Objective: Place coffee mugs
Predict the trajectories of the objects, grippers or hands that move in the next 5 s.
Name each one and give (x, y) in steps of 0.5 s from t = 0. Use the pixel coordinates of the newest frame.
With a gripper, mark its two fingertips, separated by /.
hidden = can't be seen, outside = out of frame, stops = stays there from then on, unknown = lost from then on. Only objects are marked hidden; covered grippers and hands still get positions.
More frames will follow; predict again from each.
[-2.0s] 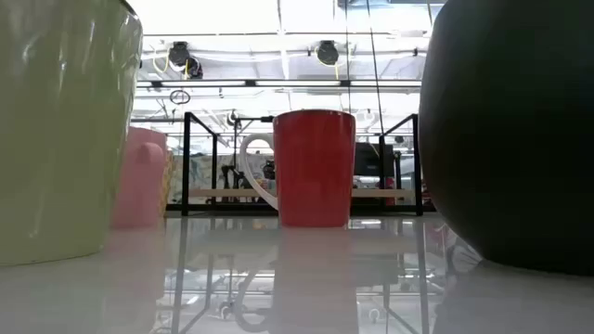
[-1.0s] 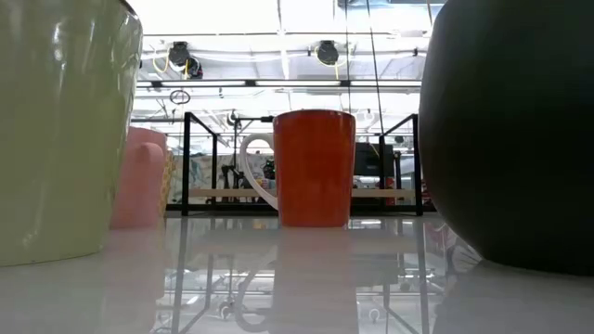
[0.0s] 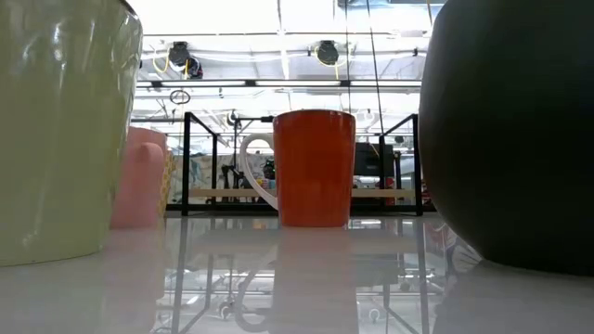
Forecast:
robot's right gripper: (494, 75)/(494, 75) (494, 75)/(494, 75) (494, 75)/(494, 75) (494, 75)/(494, 75) (494, 74)/(494, 74) (494, 71)/(494, 71) (495, 44)/(495, 44) outside outside outside outside

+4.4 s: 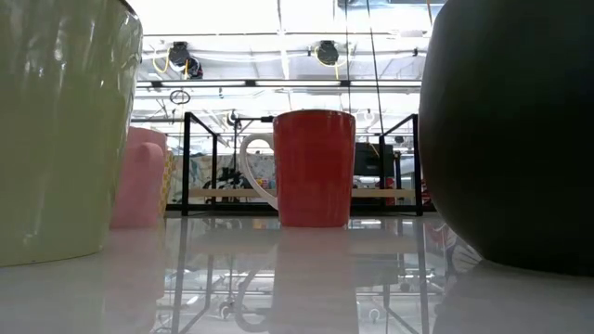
robot's left gripper: (140, 58)/(140, 58) (140, 59)/(140, 59) (139, 42)/(139, 42) outside outside (193, 10)/(193, 10) (201, 34)/(201, 34) (202, 34)/(202, 34) (205, 30)/(205, 30) (215, 17)/(215, 17) (214, 18)/(214, 18)
robot's right gripper: outside outside outside outside (437, 16)/(437, 16) (474, 34)/(474, 34) (523, 56)/(521, 58) (524, 124)/(518, 114) (529, 131)/(525, 121) (523, 151)/(510, 138) (508, 163)/(495, 153)

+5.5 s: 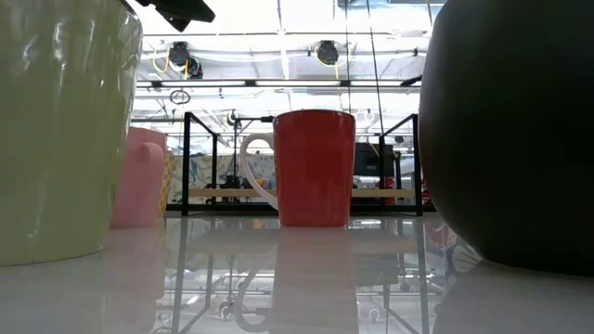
white patterned mug: hidden hidden hidden (419, 82) (373, 60) (353, 63) (357, 98) (360, 132) (361, 158) (360, 167) (364, 169)
robot's left gripper: (214, 19)/(214, 19) (214, 19)/(214, 19) (214, 19)/(214, 19) (215, 17)/(215, 17) (215, 17)/(215, 17) (217, 26)/(217, 26) (218, 36)/(218, 36) (208, 23)/(208, 23) (200, 14)/(200, 14) stops
robot's right gripper: (508, 175)/(501, 170) (504, 170)/(504, 170) (478, 114)/(478, 113) (420, 71)/(420, 71) (374, 46)/(374, 46) (358, 61)/(358, 61) (351, 91)/(351, 91) (361, 120)/(361, 120) (360, 146)/(360, 146) (366, 157)/(366, 157) (369, 158)/(367, 157)

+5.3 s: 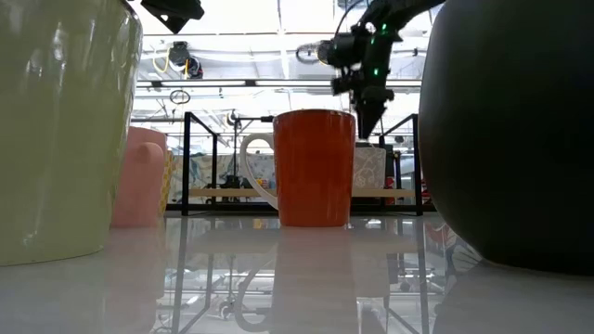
robot's left gripper: (200, 15)/(200, 15) (200, 15)/(200, 15) outside (153, 24)/(153, 24) (130, 74)/(112, 63) (136, 113)/(133, 112) (134, 128)/(137, 128) (137, 148)/(140, 153) (140, 157)/(143, 167) (140, 167)/(141, 169) (111, 141)/(112, 142)
robot's right gripper: (364, 137)/(361, 136) (356, 61)/(358, 65) outside/(344, 5) (364, 30)/(355, 40) (373, 18)/(362, 29) (371, 29)/(361, 37) (373, 32)/(363, 41) stops

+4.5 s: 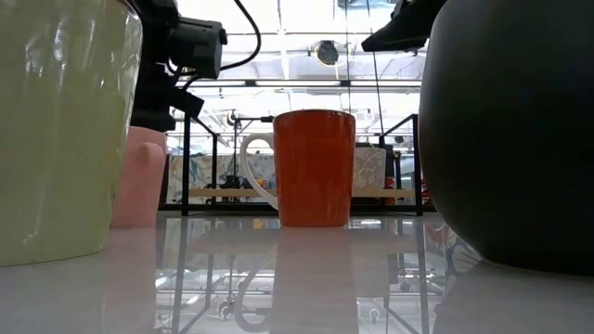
yellow polka-dot mug: hidden hidden hidden (183, 31) (229, 22) (283, 9) (295, 6) (306, 2) (311, 0) stops
robot's left gripper: (140, 167)/(141, 169) (111, 141)/(112, 142) (146, 64)/(146, 64) (183, 2)/(183, 1) outside outside outside outside outside outside outside
robot's right gripper: (373, 32)/(363, 41) (374, 33)/(364, 42) (366, 17)/(358, 29) outside/(350, 12) outside/(348, 17) (330, 9)/(330, 41) outside/(315, 33) outside/(295, 24) outside/(296, 14) outside/(296, 20) outside/(295, 1)

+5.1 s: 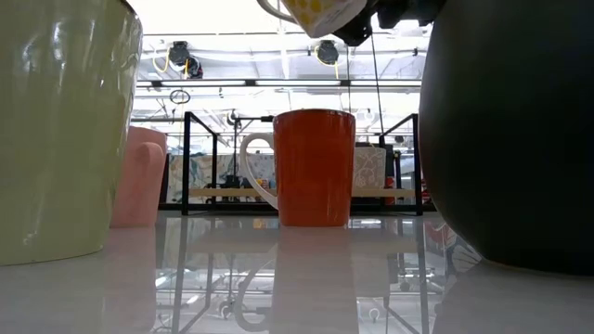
yellow polka-dot mug: (316, 0) (315, 0) (313, 0) (313, 4) (312, 10) (315, 21) (320, 33) (323, 37) (322, 39) (317, 31) (286, 53)
robot's left gripper: outside outside outside outside outside outside outside outside (316, 9)/(315, 9) (305, 18)/(305, 18) (292, 26)/(292, 26)
robot's right gripper: outside outside outside/(296, 1) outside/(299, 13) (296, 2)/(307, 25) (301, 32)/(318, 42) (309, 45)/(330, 49) (312, 52)/(333, 52) (312, 56)/(333, 55) (329, 46)/(349, 49) (368, 47)/(382, 49)

